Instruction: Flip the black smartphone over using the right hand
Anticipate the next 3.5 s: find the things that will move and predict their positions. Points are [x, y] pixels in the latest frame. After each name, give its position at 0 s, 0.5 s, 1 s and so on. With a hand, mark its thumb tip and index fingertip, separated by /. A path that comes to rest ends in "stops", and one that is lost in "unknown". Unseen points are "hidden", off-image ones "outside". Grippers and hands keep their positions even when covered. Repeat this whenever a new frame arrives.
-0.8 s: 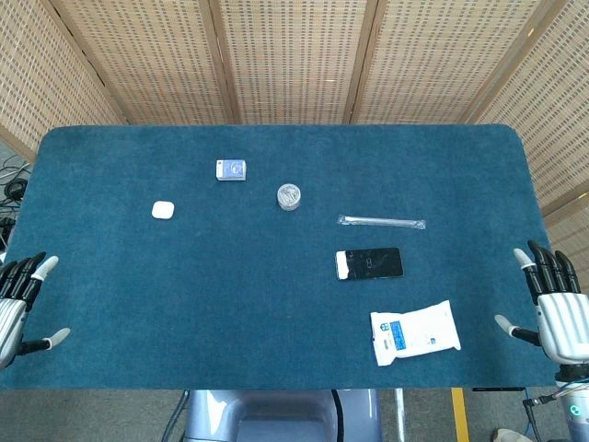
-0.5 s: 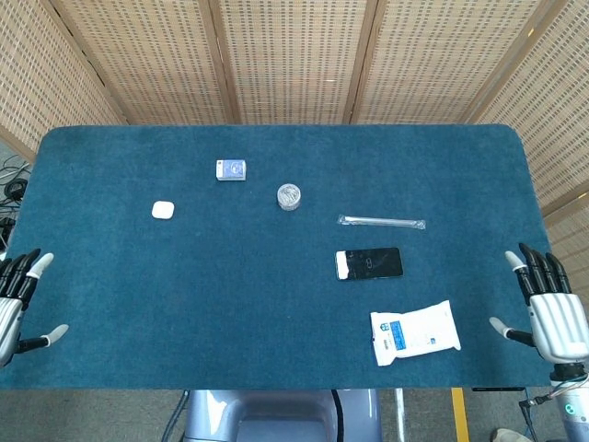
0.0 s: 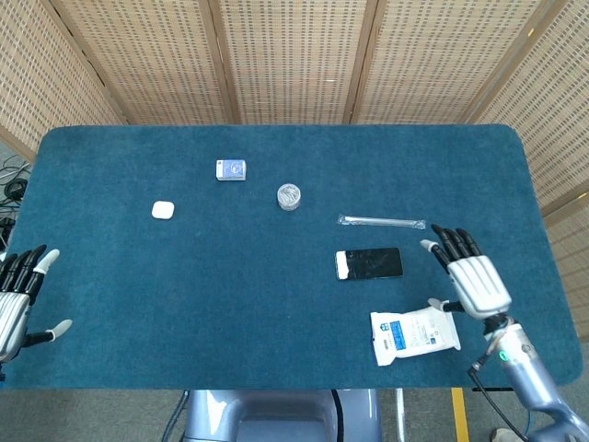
black smartphone with teal back: [369, 263] [369, 263] [369, 263] [369, 263] [360, 264] [349, 260] [350, 257] [381, 270]
left robot hand: [71, 322]/[58, 251] [73, 318]/[61, 248] [75, 314]/[64, 245] [75, 312]/[63, 243] [75, 311]/[63, 243] [76, 312]/[64, 243] [77, 313]/[66, 244] [79, 315]/[69, 246]
right robot hand: [430, 301]/[422, 242] [386, 290]/[375, 240] [358, 283]/[347, 239] [358, 283]/[348, 242] [350, 283]/[342, 244] [344, 280]/[340, 241] [351, 277]/[353, 236] [389, 285]/[394, 235]

